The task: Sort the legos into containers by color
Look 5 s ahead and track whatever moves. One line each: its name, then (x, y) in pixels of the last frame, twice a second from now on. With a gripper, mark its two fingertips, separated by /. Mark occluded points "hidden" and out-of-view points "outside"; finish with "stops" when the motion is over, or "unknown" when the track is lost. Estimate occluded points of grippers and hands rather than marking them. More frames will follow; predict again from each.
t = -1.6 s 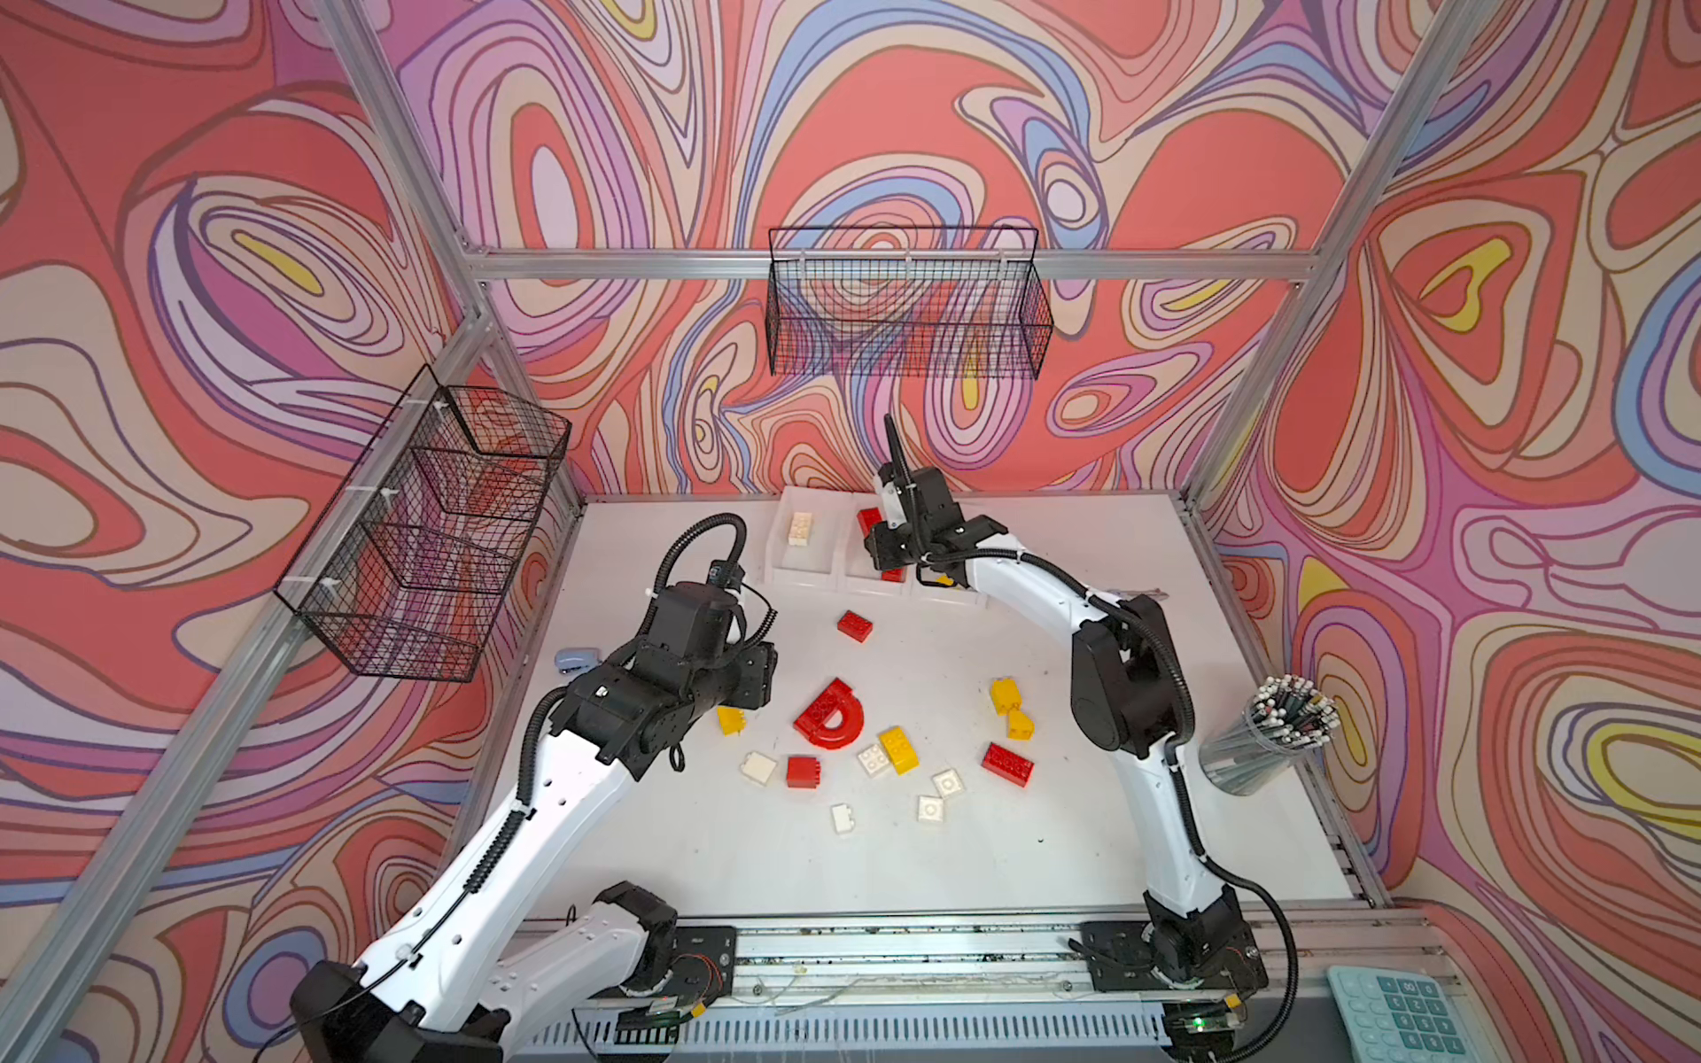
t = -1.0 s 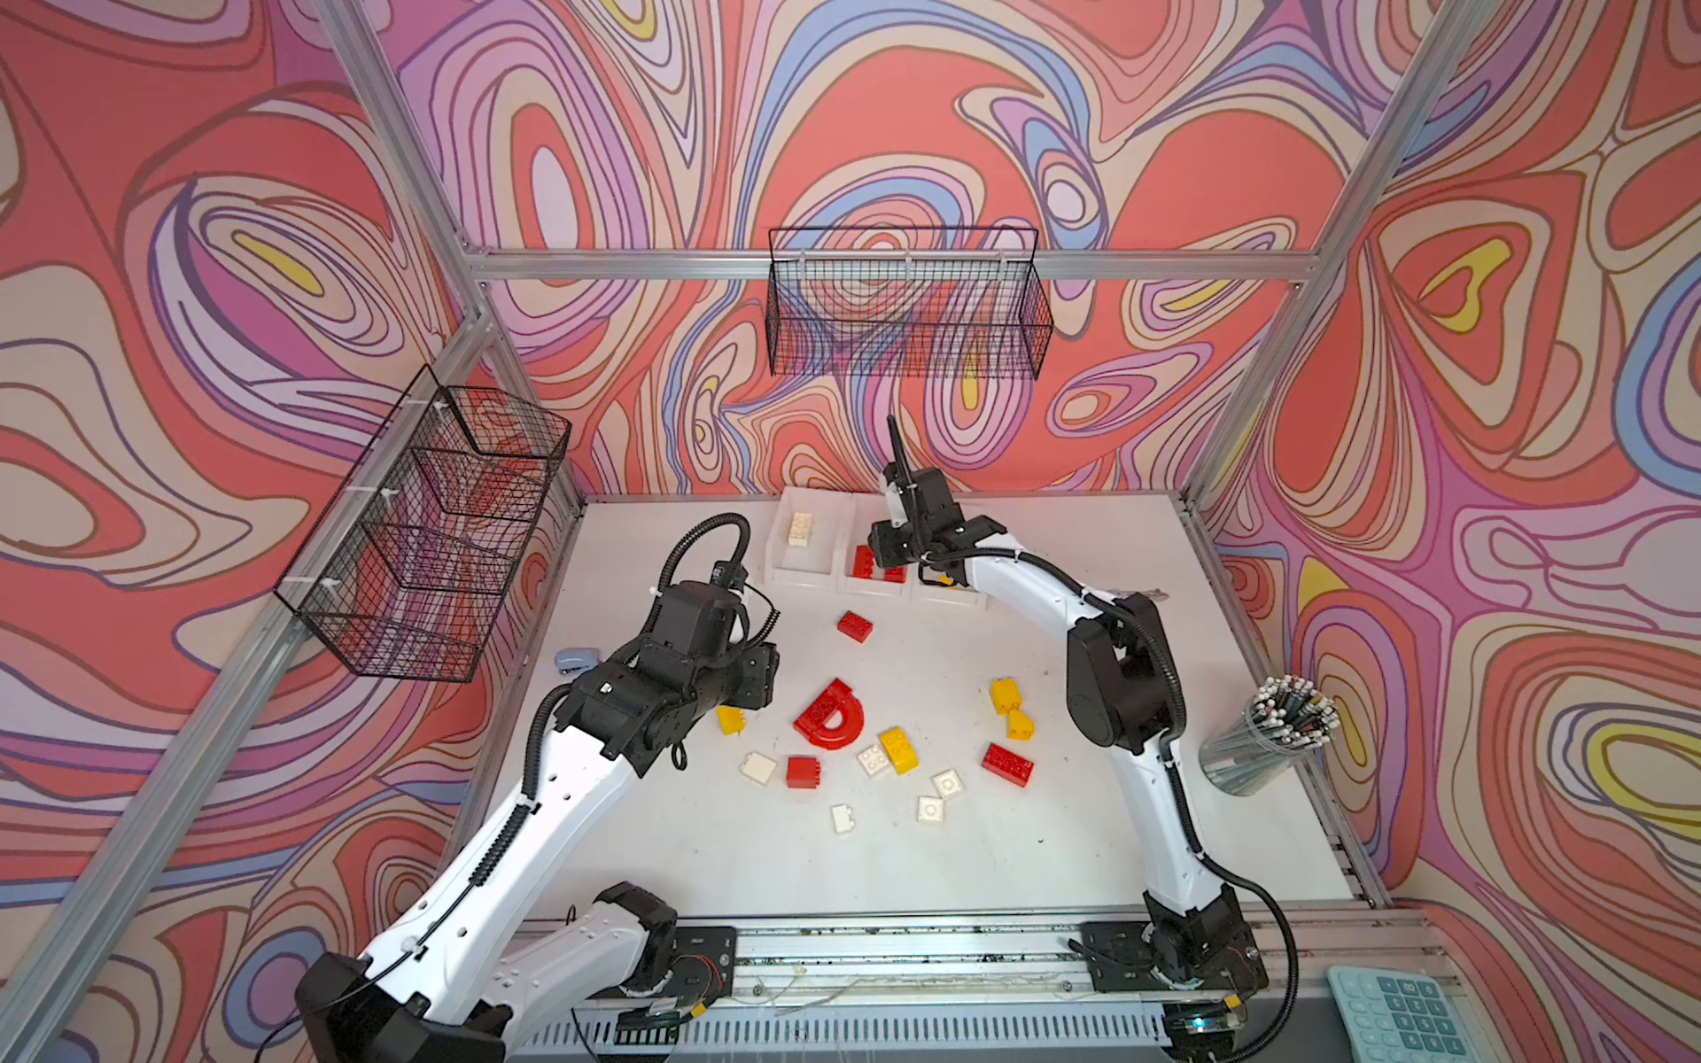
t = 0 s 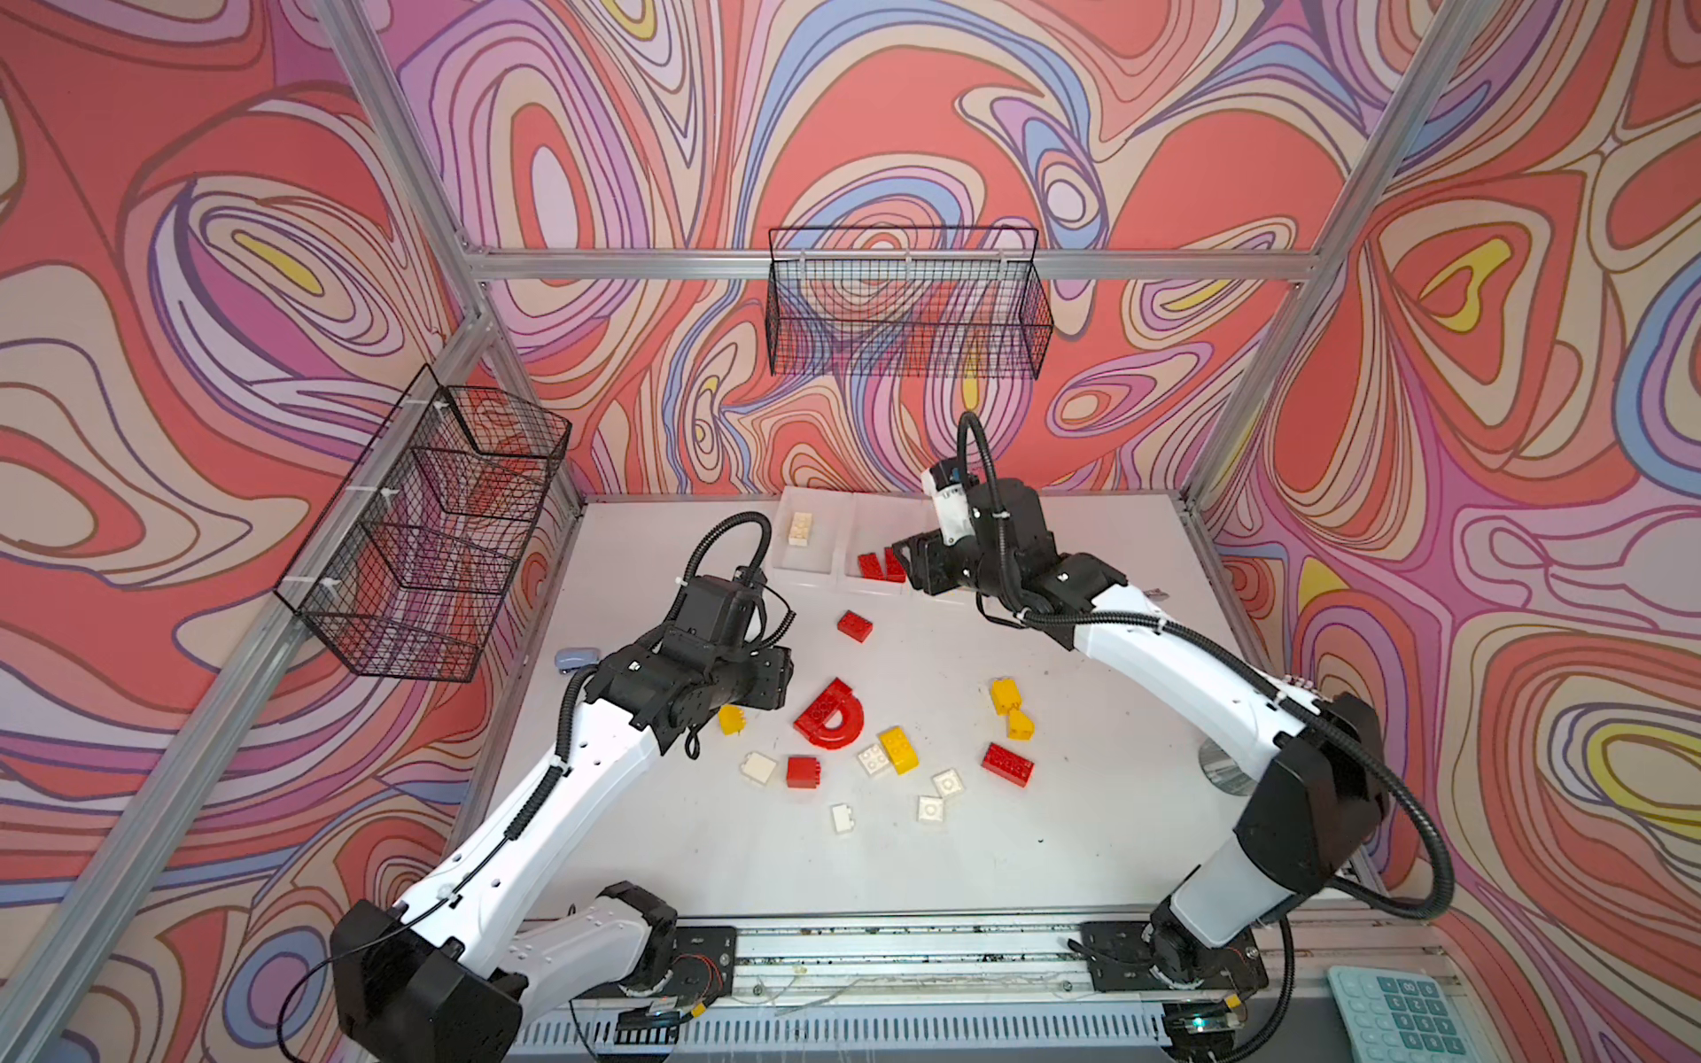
robot's left gripper: (747, 663)/(789, 670) (761, 675)/(802, 683) (804, 700)/(842, 713) (848, 745)/(883, 764) (862, 762)/(892, 780) (868, 753)/(896, 772) stops
robot's right gripper: (895, 549)/(930, 538) (927, 665)/(963, 650) (942, 666)/(980, 653) (957, 658)/(997, 648) (977, 663)/(1018, 656) (999, 656)/(1041, 655) stops

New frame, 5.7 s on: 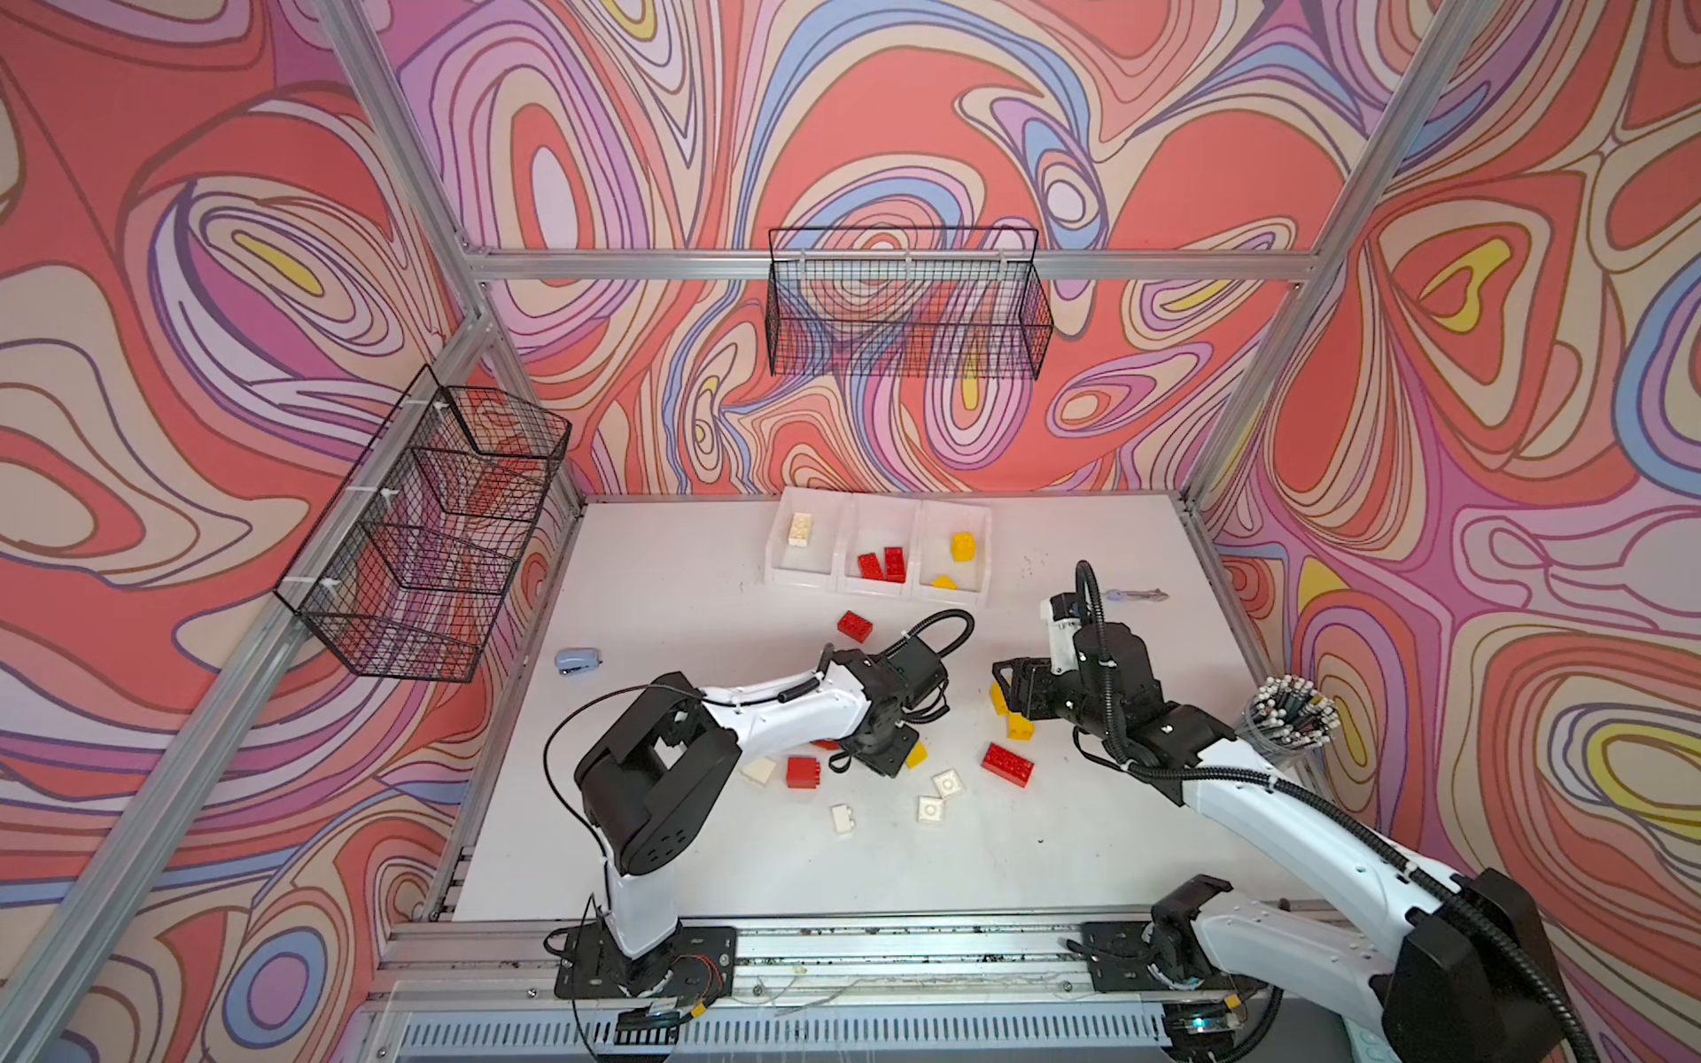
robot's left gripper: (869, 748)/(885, 758) (843, 639)/(861, 645) (805, 524)/(823, 525) (800, 529)/(816, 529) (800, 537)/(819, 534) (796, 535)/(825, 531) (773, 497)/(805, 493) (731, 568)/(767, 566) (734, 664)/(768, 662) stops
robot's right gripper: (995, 668)/(1033, 667) (982, 689)/(1017, 687) (970, 692)/(1002, 690) (965, 705)/(997, 703) (964, 709)/(996, 708) (965, 708)/(997, 706) (970, 689)/(1004, 687) (977, 658)/(1009, 657) (984, 677)/(1020, 675) (986, 693)/(1018, 692) (994, 696)/(1011, 695)

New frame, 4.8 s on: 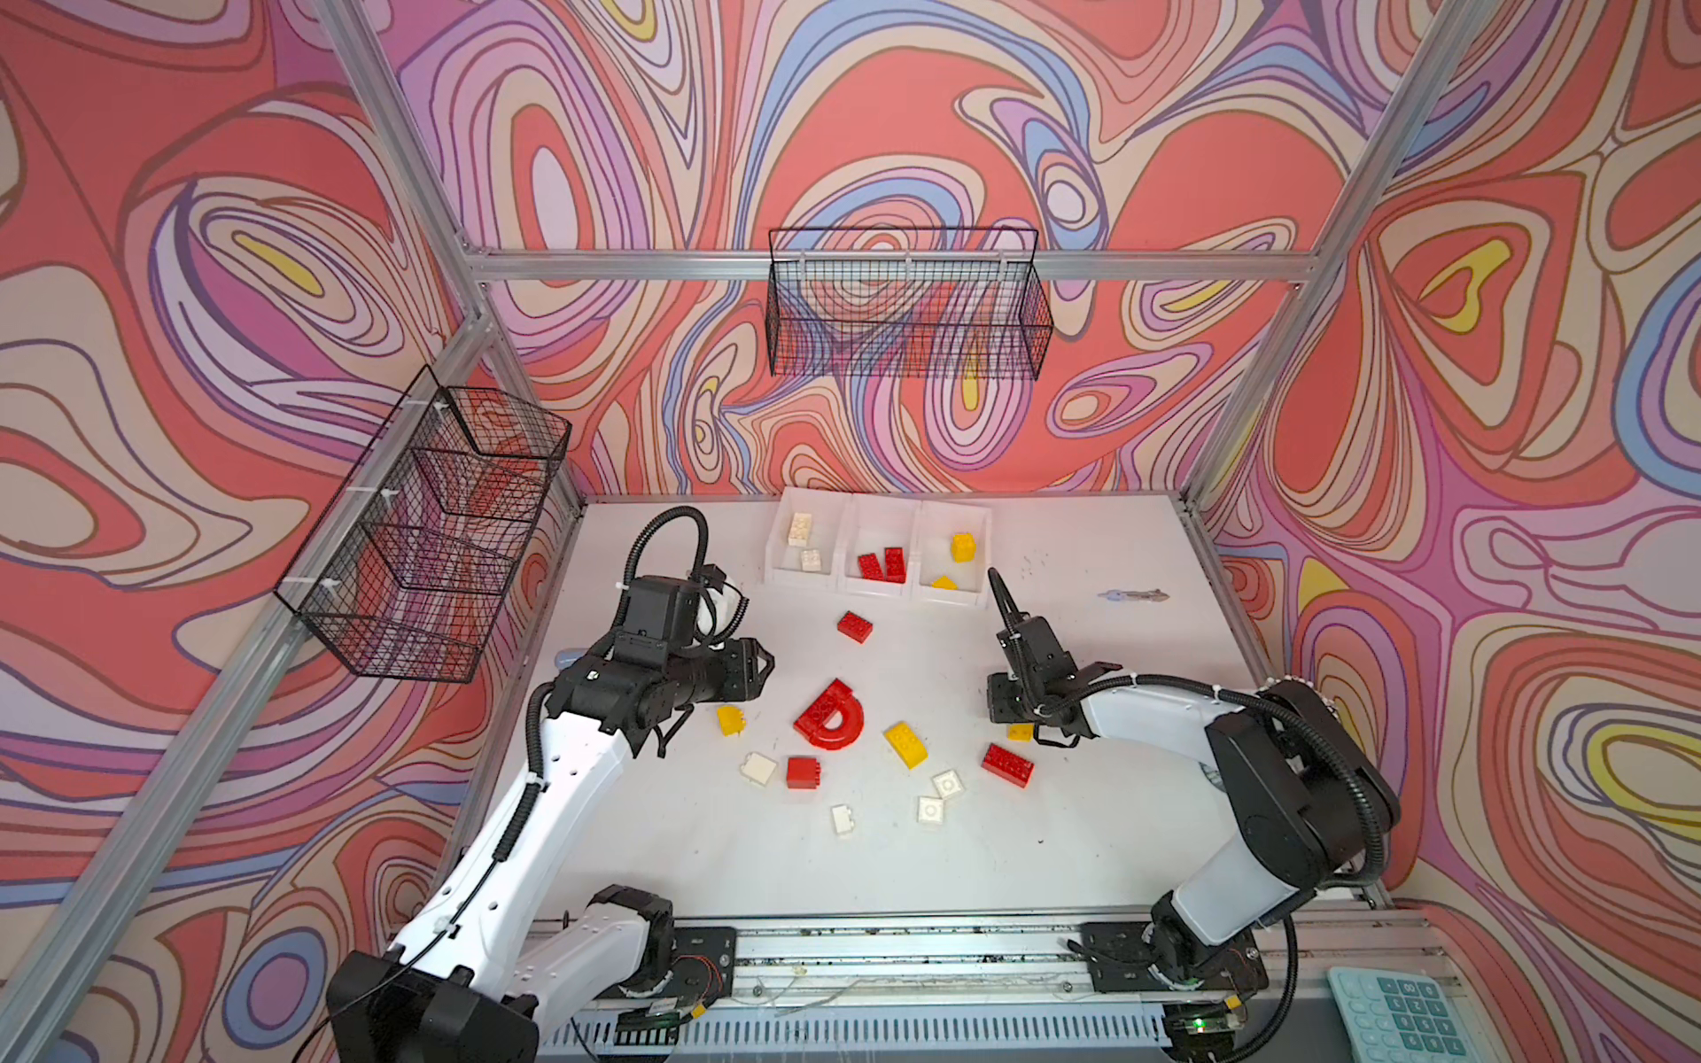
robot's left gripper: (739, 664)/(772, 663) (740, 665)/(773, 663) (740, 665)/(773, 664) (745, 667)/(778, 667) (745, 667)/(778, 667) (759, 675)/(793, 678) (763, 696)/(798, 699) (780, 750)/(819, 755) (774, 775)/(816, 783) (788, 770)/(829, 778) (798, 773)/(826, 778)
robot's right gripper: (994, 697)/(1014, 696) (982, 680)/(999, 679) (938, 590)/(954, 590) (930, 548)/(944, 550) (927, 532)/(950, 536) (926, 541)/(960, 546) (945, 559)/(990, 565) (957, 604)/(1001, 608) (966, 623)/(1010, 624) (970, 638)/(1016, 638) (971, 638)/(1016, 638)

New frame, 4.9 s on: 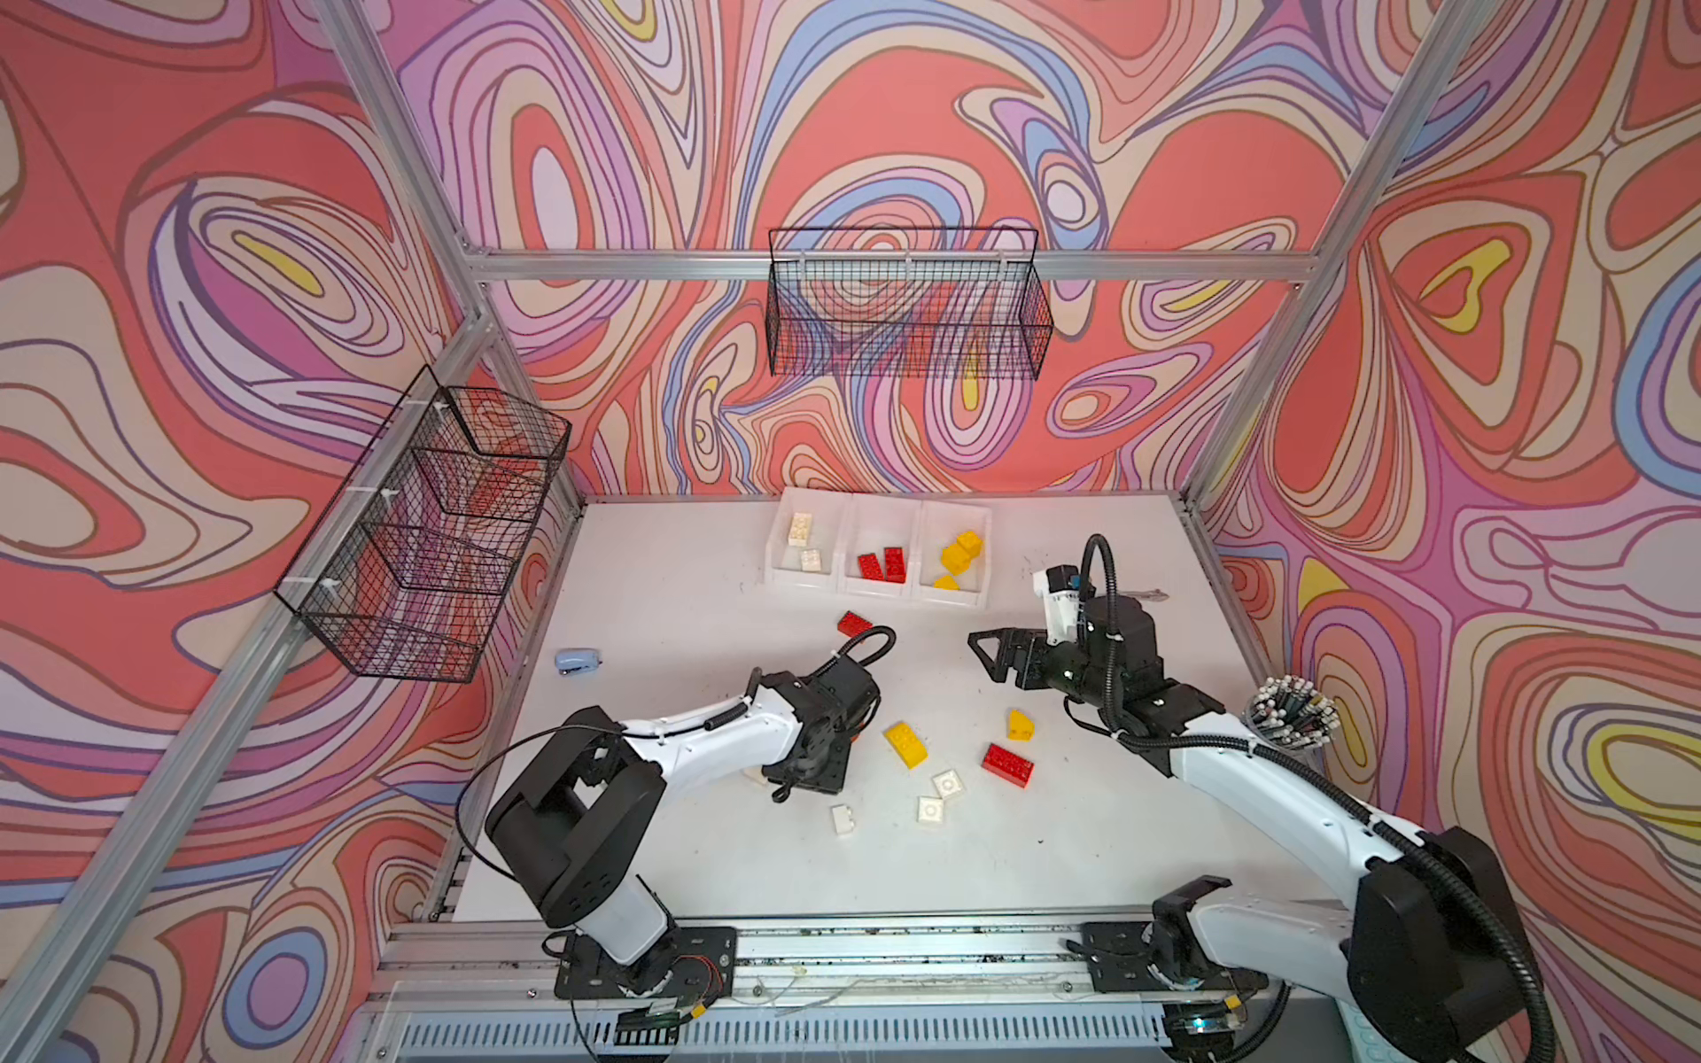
robot's left gripper: (796, 773)/(827, 779) (807, 757)/(832, 762) (823, 669)/(850, 673) (845, 576)/(870, 576) (876, 528)/(898, 526) (885, 516)/(906, 511) (886, 508)/(921, 500) (879, 451)/(916, 447) (806, 484)/(852, 486) (728, 637)/(775, 642) (723, 656)/(770, 662)
robot's right gripper: (971, 638)/(1016, 638) (971, 638)/(1015, 638) (968, 652)/(1011, 653) (965, 654)/(1007, 655) (958, 664)/(1000, 665) (950, 670)/(990, 669) (949, 673)/(989, 672) (935, 678)/(969, 671) (937, 712)/(970, 702) (932, 758)/(963, 745) (930, 776)/(964, 761)

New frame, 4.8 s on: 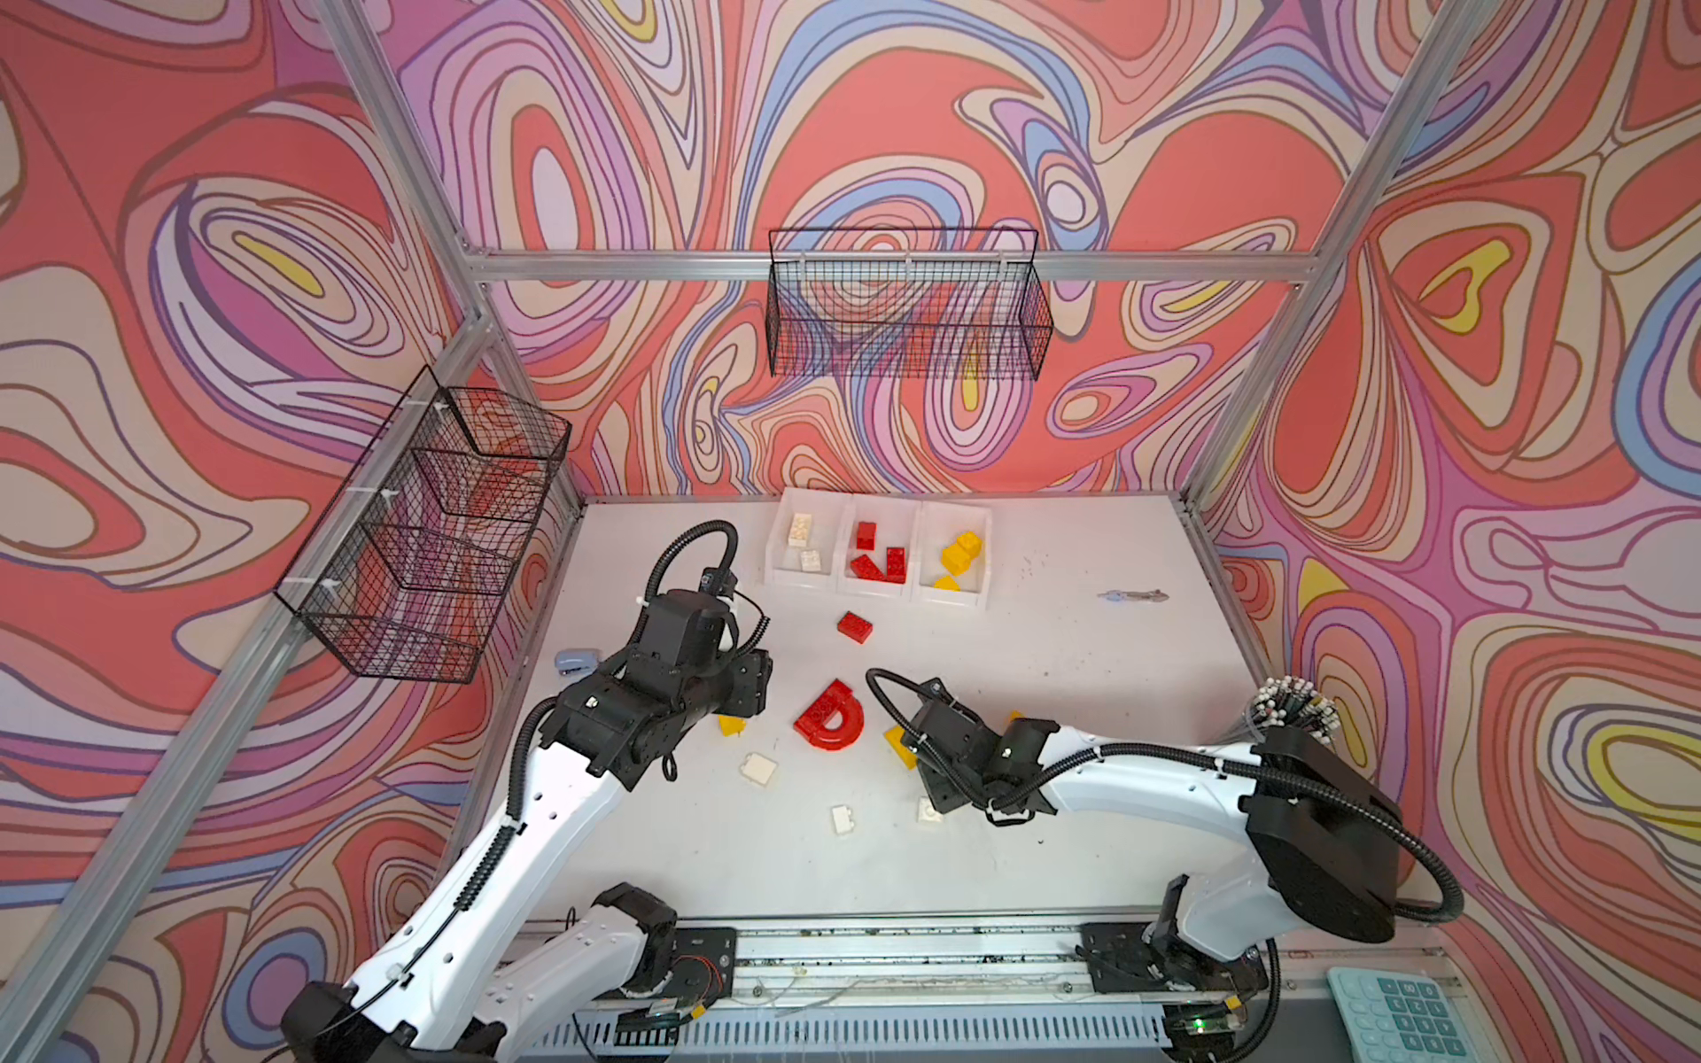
robot's right gripper: (930, 774)/(965, 758) (929, 779)/(965, 764) (936, 786)/(965, 773) (935, 784)/(952, 777) (910, 758)/(927, 750) (834, 684)/(850, 676) (821, 607)/(836, 604) (807, 546)/(819, 547) (794, 518)/(805, 519) (802, 503)/(815, 507) (797, 504)/(821, 510)

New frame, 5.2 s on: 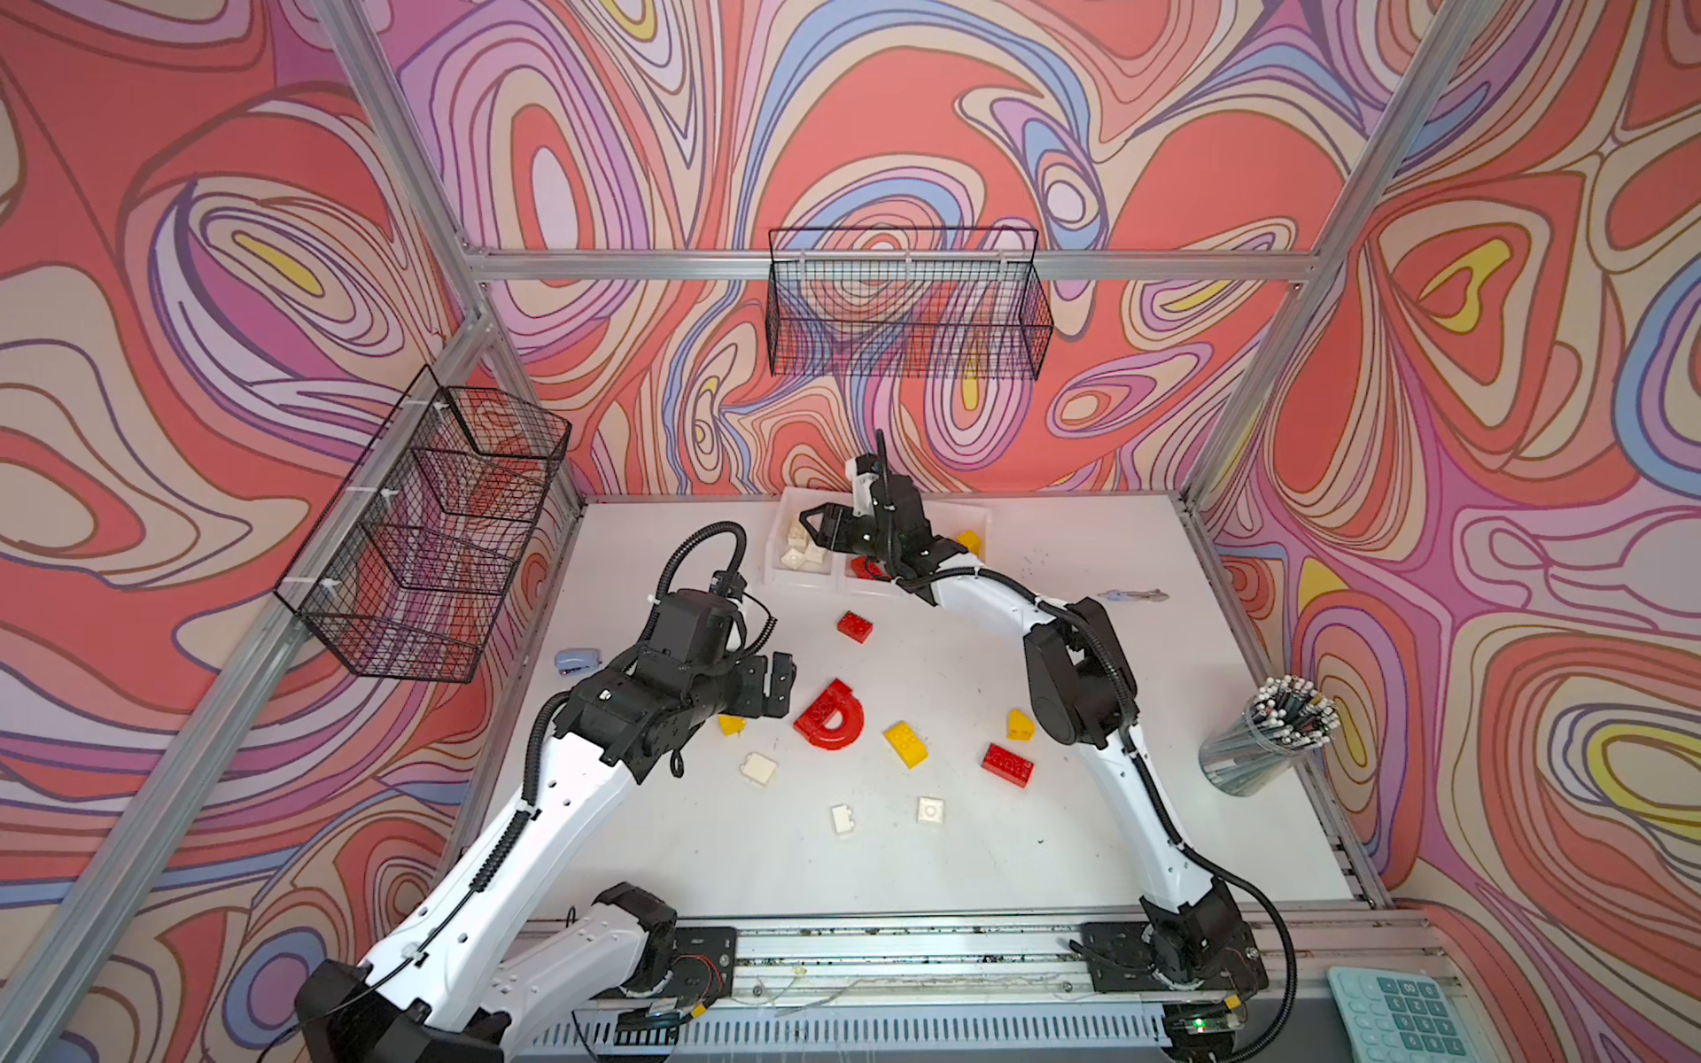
robot's left gripper: (720, 663)/(791, 671) (735, 670)/(805, 683) (744, 674)/(810, 688) (758, 683)/(814, 699) (753, 689)/(812, 702) (688, 728)/(748, 718) (700, 734)/(751, 724) (712, 727)/(752, 719) (725, 724)/(744, 720) (731, 719)/(748, 716) (764, 668)/(781, 663)
robot's right gripper: (803, 514)/(826, 518) (837, 502)/(864, 502) (898, 590)/(927, 586) (939, 657)/(965, 653) (952, 684)/(975, 680) stops

